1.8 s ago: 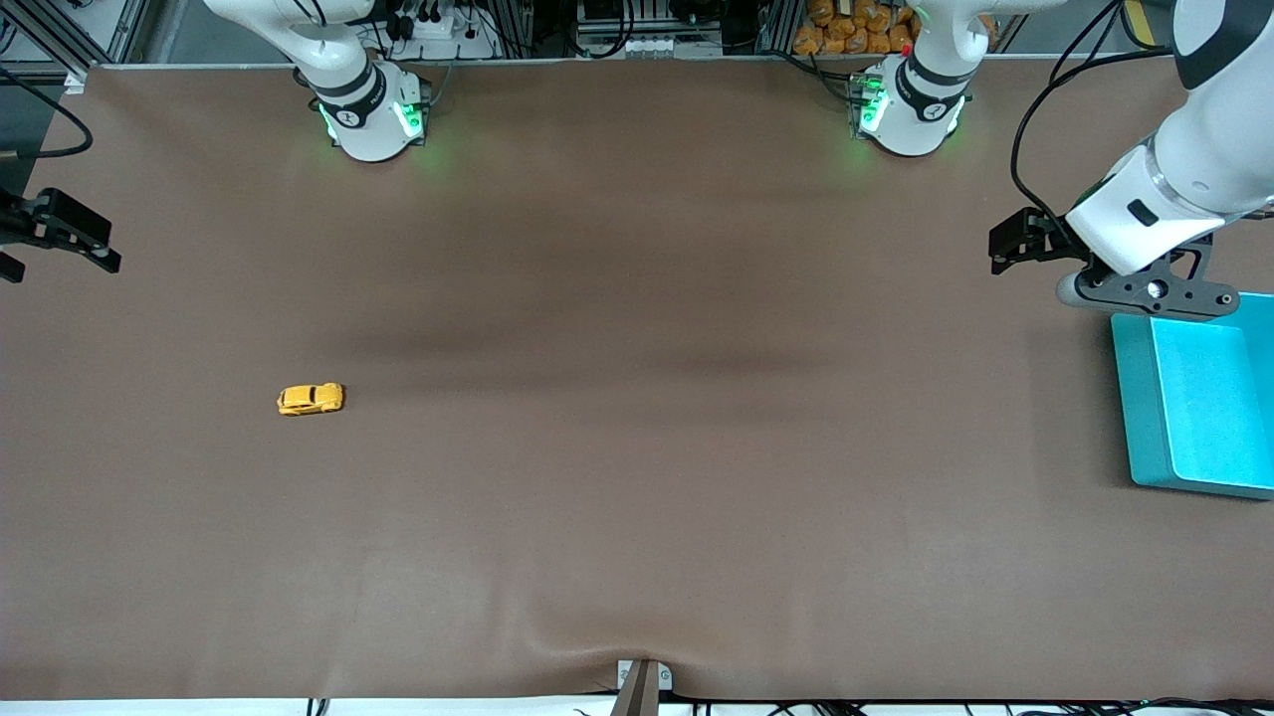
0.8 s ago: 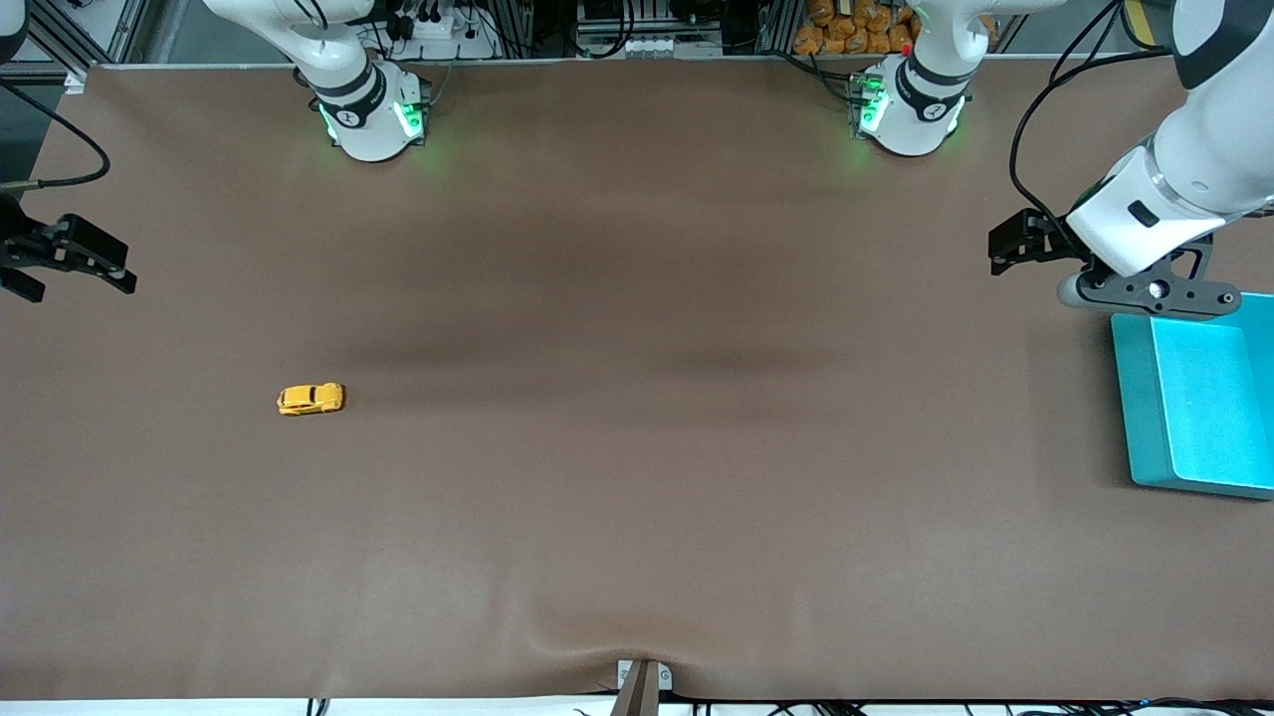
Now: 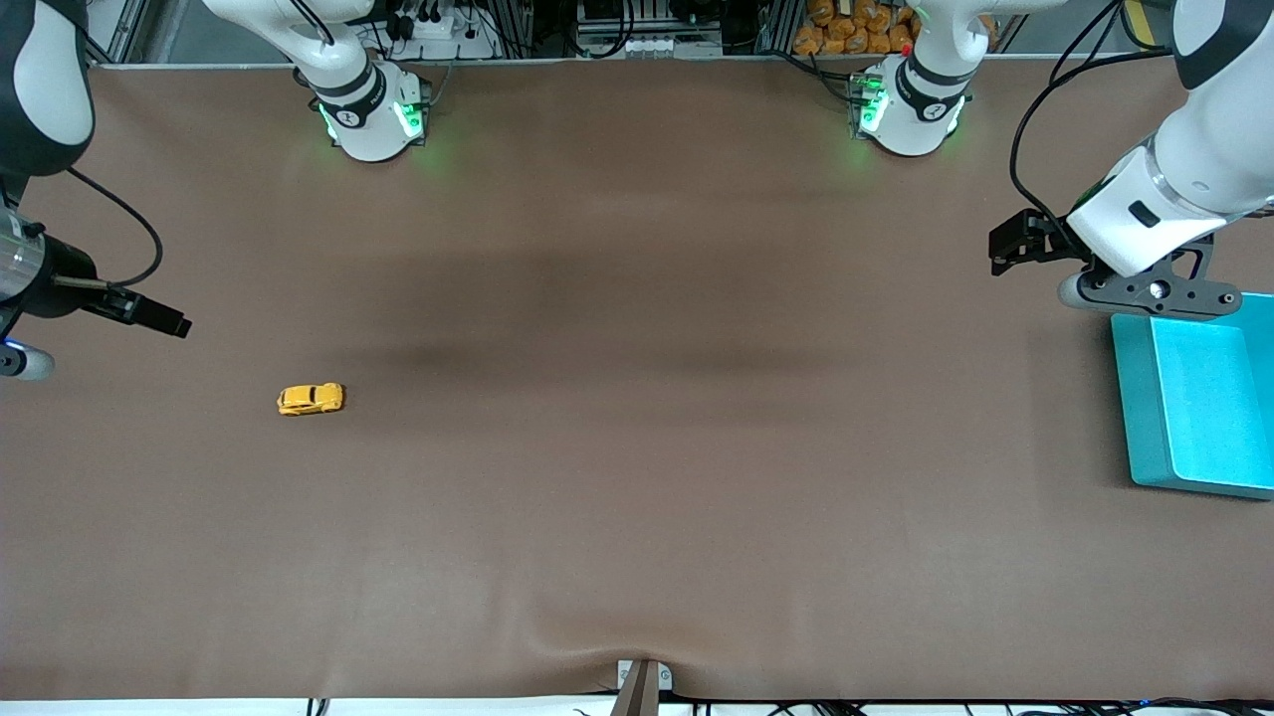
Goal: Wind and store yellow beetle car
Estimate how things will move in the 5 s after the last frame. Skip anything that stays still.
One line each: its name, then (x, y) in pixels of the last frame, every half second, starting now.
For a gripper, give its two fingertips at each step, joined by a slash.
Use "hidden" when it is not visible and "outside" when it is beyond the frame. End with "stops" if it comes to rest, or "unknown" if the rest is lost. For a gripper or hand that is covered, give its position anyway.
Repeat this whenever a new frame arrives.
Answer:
robot's right gripper: (119, 307)/(184, 328) (157, 329)/(200, 373) (209, 355)/(225, 412) (258, 374)/(263, 429) (276, 382)/(271, 435) (297, 377)/(290, 427) (308, 375)/(303, 420) (311, 378)/(307, 417) stops

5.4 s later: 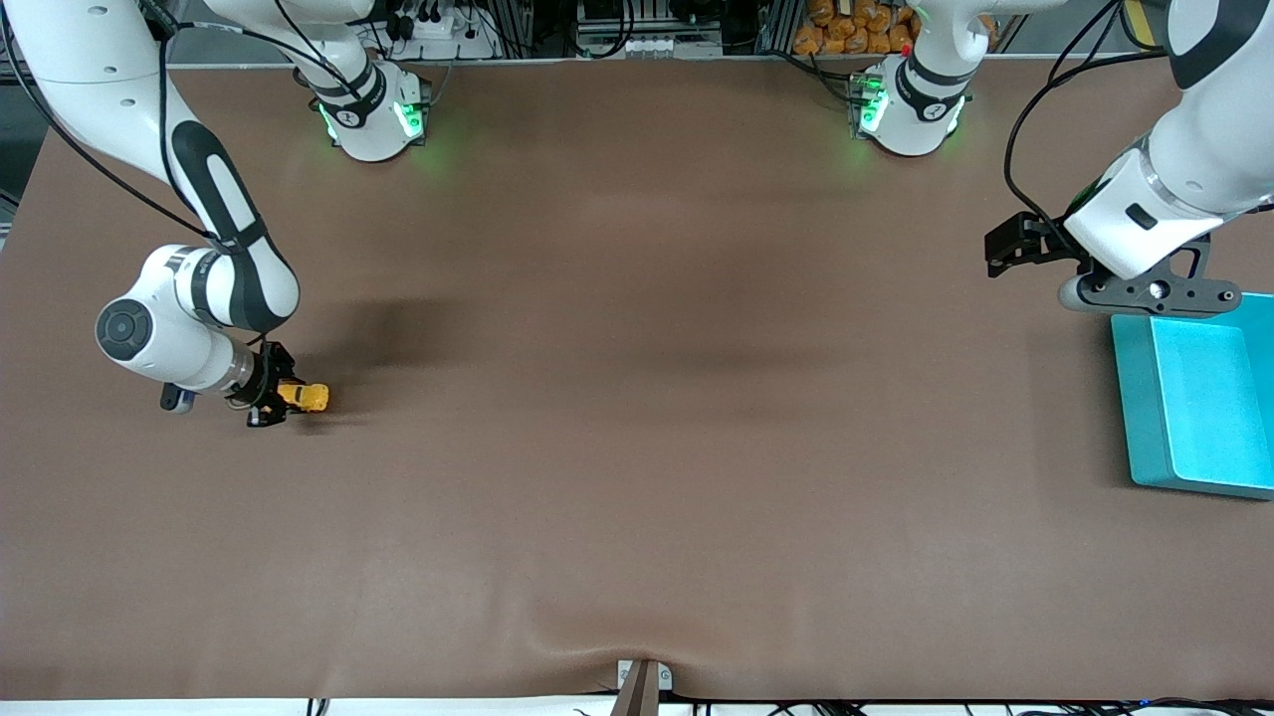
yellow toy beetle car: (297, 398) (280, 398) (259, 398) (252, 398) (246, 398) (238, 398) (231, 398) (254, 396) (459, 396) (646, 391) (802, 378)
robot's right gripper: (299, 385)/(295, 408) (280, 385)/(276, 408) (262, 386)/(259, 408) (246, 387)/(242, 409) (246, 387)/(242, 409) (238, 387)/(235, 409) (231, 387)/(227, 410) (211, 357)/(208, 407) (158, 346)/(158, 406) (130, 348)/(140, 410) (105, 349)/(137, 406)

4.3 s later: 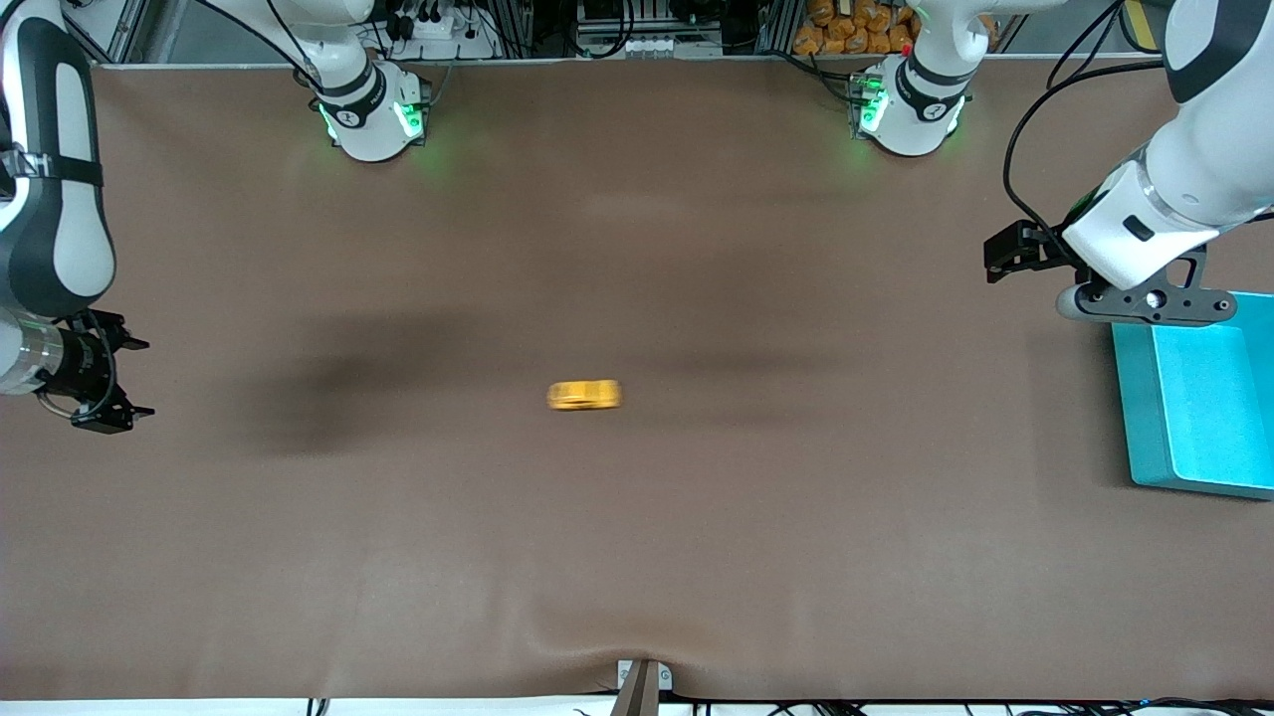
yellow toy beetle car: (583, 396) (739, 383) (895, 370) (927, 366) stops
robot's left gripper: (994, 275)/(1074, 281) (995, 279)/(1075, 284) (996, 286)/(1073, 278) (1047, 303)/(1113, 278) (1085, 335)/(1134, 292) (1119, 353)/(1143, 299) (1151, 354)/(1157, 294) (1057, 380)/(1053, 323) (1013, 386)/(1000, 333) (975, 392)/(962, 342) (943, 392)/(933, 344)
robot's right gripper: (144, 349)/(149, 411) (116, 351)/(136, 411) (99, 340)/(139, 394) (112, 330)/(157, 380) (70, 324)/(137, 348) (32, 301)/(110, 310) (23, 277)/(102, 285) (18, 260)/(99, 268) (30, 255)/(112, 261) (40, 250)/(123, 255) (40, 251)/(122, 256)

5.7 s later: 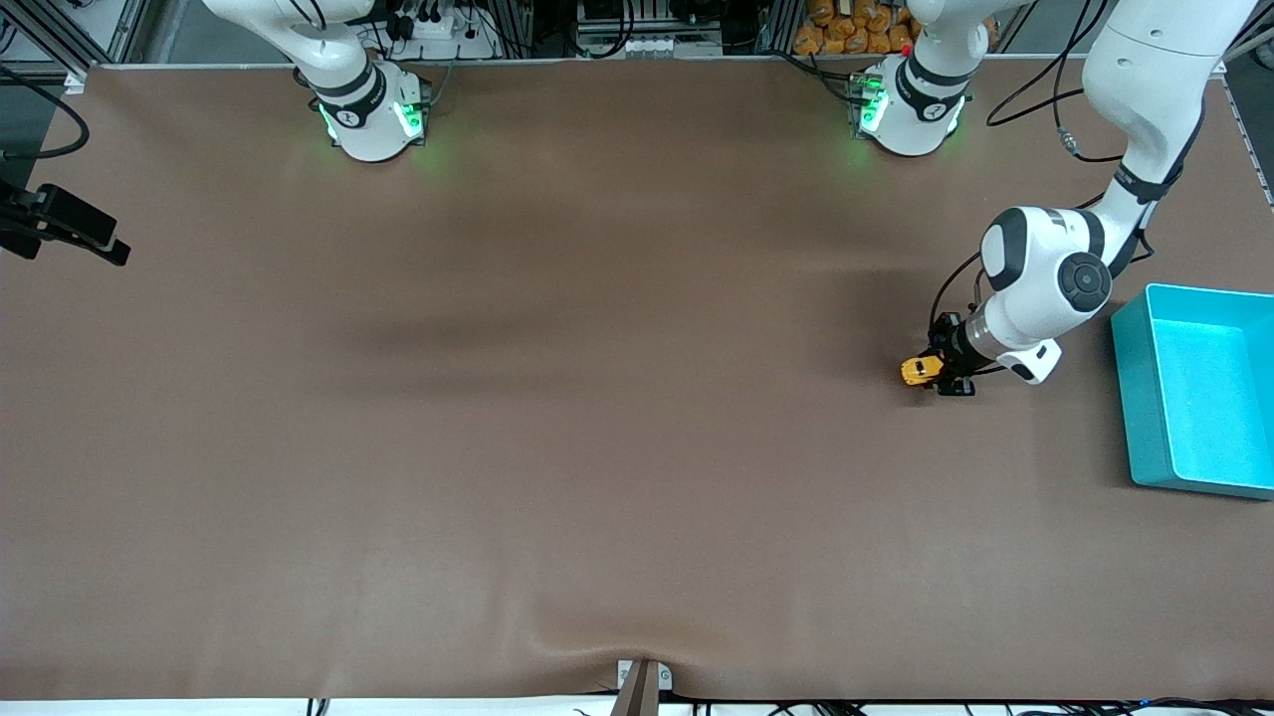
yellow toy beetle car: (934, 368) (949, 372) (1027, 391) (1106, 389) (1186, 384) (1243, 364) (1266, 354) (1248, 370) (1231, 386) (1207, 384) (1194, 383)
robot's left gripper: (930, 385)/(924, 357) (945, 389)/(943, 363) (1024, 410)/(1025, 380) (1118, 411)/(1127, 382) (1172, 398)/(1187, 371) (1230, 373)/(1255, 351) (1256, 360)/outside (1243, 367)/outside (1212, 376)/(1242, 376) (1187, 372)/(1216, 373) (1194, 374)/(1250, 376)

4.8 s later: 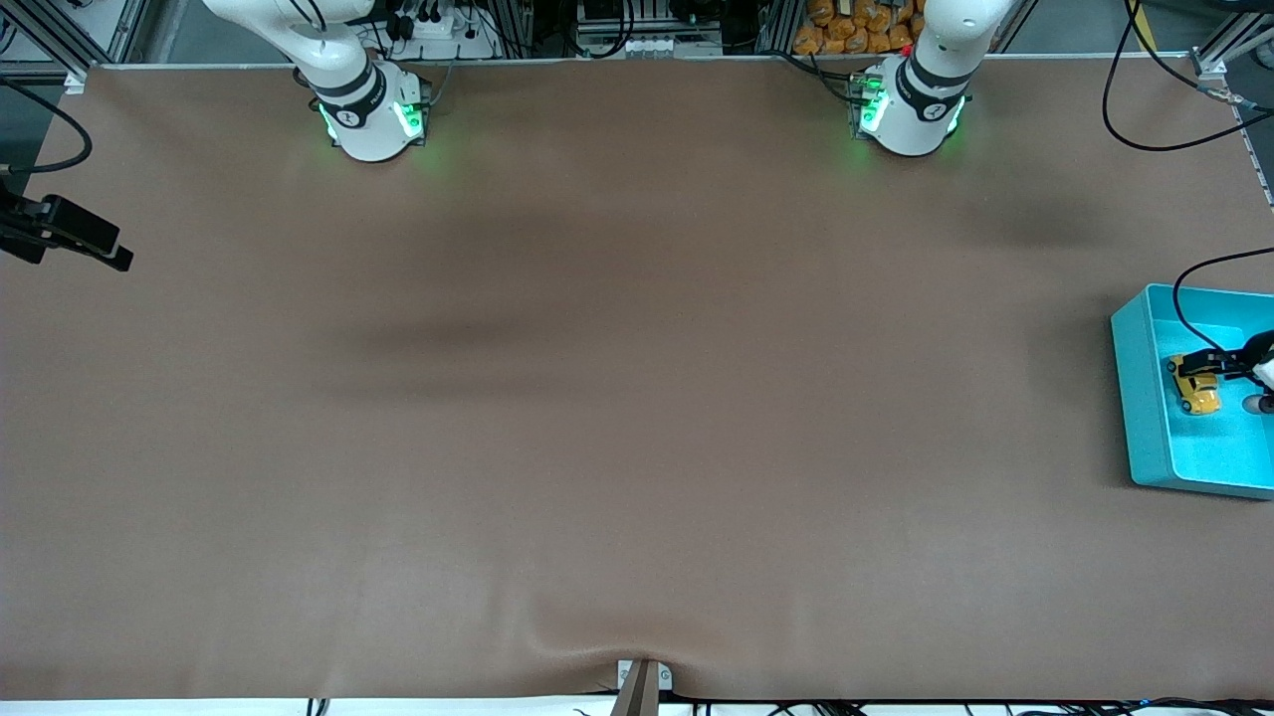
robot's left gripper: (1185, 371)/(1226, 373) (1227, 383)/outside (1238, 374)/outside (1208, 365)/outside (1182, 335)/(1262, 325) (1114, 279)/(1198, 276) (1091, 223)/(1181, 222) (1089, 201)/(1180, 201) (1086, 203)/(1174, 205) (1100, 209)/(1188, 214) (1089, 214)/(1178, 219)

